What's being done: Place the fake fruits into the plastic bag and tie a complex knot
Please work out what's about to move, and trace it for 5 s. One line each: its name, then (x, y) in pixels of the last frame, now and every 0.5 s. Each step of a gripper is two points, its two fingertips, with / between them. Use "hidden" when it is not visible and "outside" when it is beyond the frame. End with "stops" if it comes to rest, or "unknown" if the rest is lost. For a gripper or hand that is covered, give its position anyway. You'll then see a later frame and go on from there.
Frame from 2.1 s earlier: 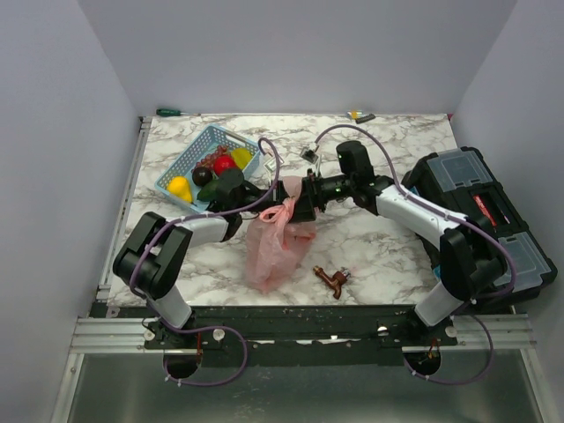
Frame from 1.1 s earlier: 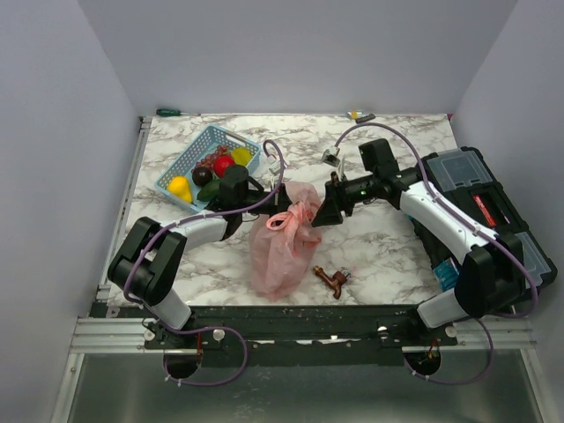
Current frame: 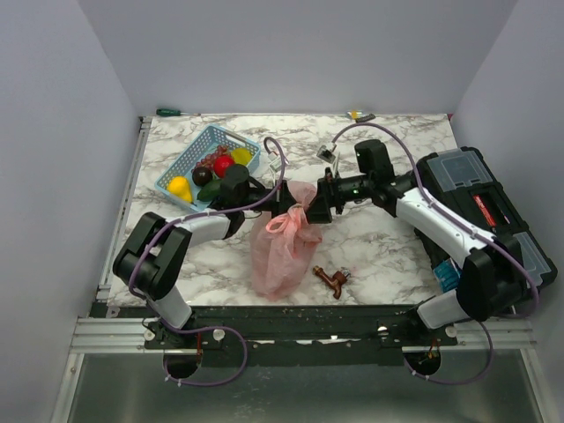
robot's left gripper: (313, 218)/(313, 218) (316, 217)/(316, 217) (320, 221)/(320, 221) (320, 220)/(320, 220) (320, 220)/(320, 220) (322, 222)/(322, 222) (322, 223)/(322, 223) (324, 224)/(324, 224) (324, 223)/(324, 223) (324, 222)/(324, 222) (320, 221)/(320, 222)
robot's right gripper: (300, 220)/(307, 209) (298, 221)/(304, 213) (295, 221)/(303, 211) (320, 205)/(329, 196) (328, 216)/(331, 214) (313, 214)/(315, 211) (303, 213)/(305, 209) (315, 222)/(321, 215) (323, 219)/(326, 216) (320, 218)/(321, 217) (322, 219)/(322, 219)

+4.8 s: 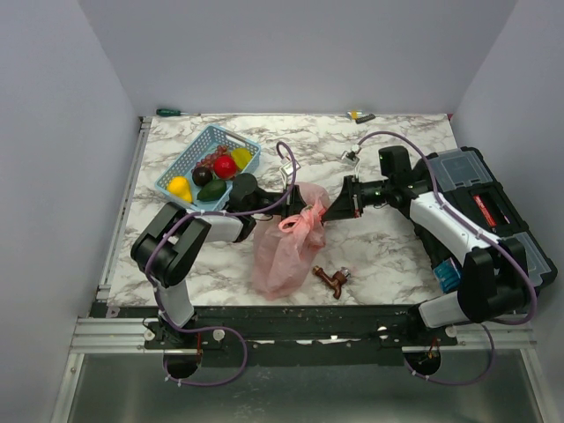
robot's left gripper: (324, 223)/(324, 223) (303, 219)/(304, 220) (277, 213)/(281, 222) (289, 227)/(292, 234) (282, 218)/(282, 218) (268, 209)/(268, 209) (250, 213)/(250, 213) (236, 220)/(236, 220) (253, 223)/(253, 223) stops
robot's right gripper: (322, 218)/(322, 218) (323, 218)/(323, 218) (323, 219)/(323, 218) (323, 218)/(323, 218) (327, 221)/(327, 221) (336, 221)/(336, 221) (346, 221)/(346, 221) (352, 223)/(353, 222) (340, 232)/(349, 219) (341, 234)/(348, 223) (344, 228)/(350, 220)

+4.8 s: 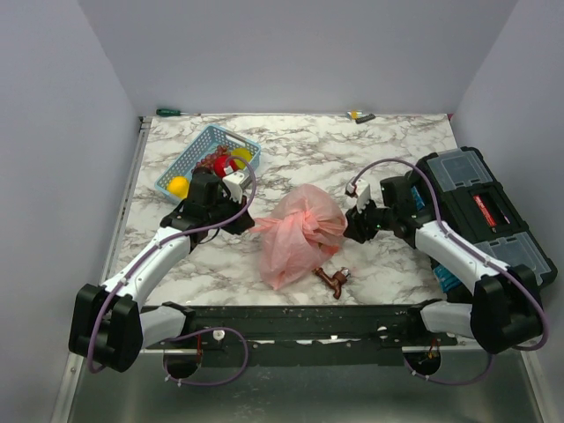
pink plastic bag: (300, 234) (300, 234) (300, 234) (302, 234) (301, 233) (302, 234) (303, 234) (305, 230) (306, 224) (304, 224) (301, 219)
robot's left gripper: (255, 223)/(255, 223) (256, 225)/(256, 225) (257, 225)/(258, 225) (261, 222)/(265, 227) (246, 226)/(247, 226) (251, 225)/(252, 227) (257, 224)/(260, 229) (254, 227)/(255, 227) (241, 213)/(241, 213) (235, 217)/(235, 217) (234, 200)/(234, 201)
robot's right gripper: (344, 233)/(351, 225) (340, 219)/(348, 211) (335, 225)/(342, 217) (340, 222)/(344, 216) (351, 217)/(355, 213) (353, 218)/(355, 214) (345, 221)/(349, 216) (353, 214)/(354, 214) (361, 206)/(361, 205) (368, 211)/(369, 210) (370, 187)/(370, 187)

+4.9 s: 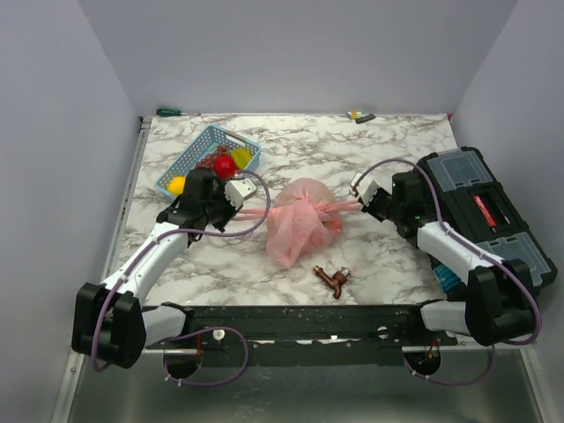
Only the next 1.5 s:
robot's left gripper: (233, 214)/(233, 214) (233, 202)/(234, 202) (234, 211)/(239, 216) (236, 171)/(257, 193)
robot's right gripper: (368, 201)/(368, 201) (365, 189)/(365, 189) (356, 206)/(365, 199) (346, 174)/(367, 158)

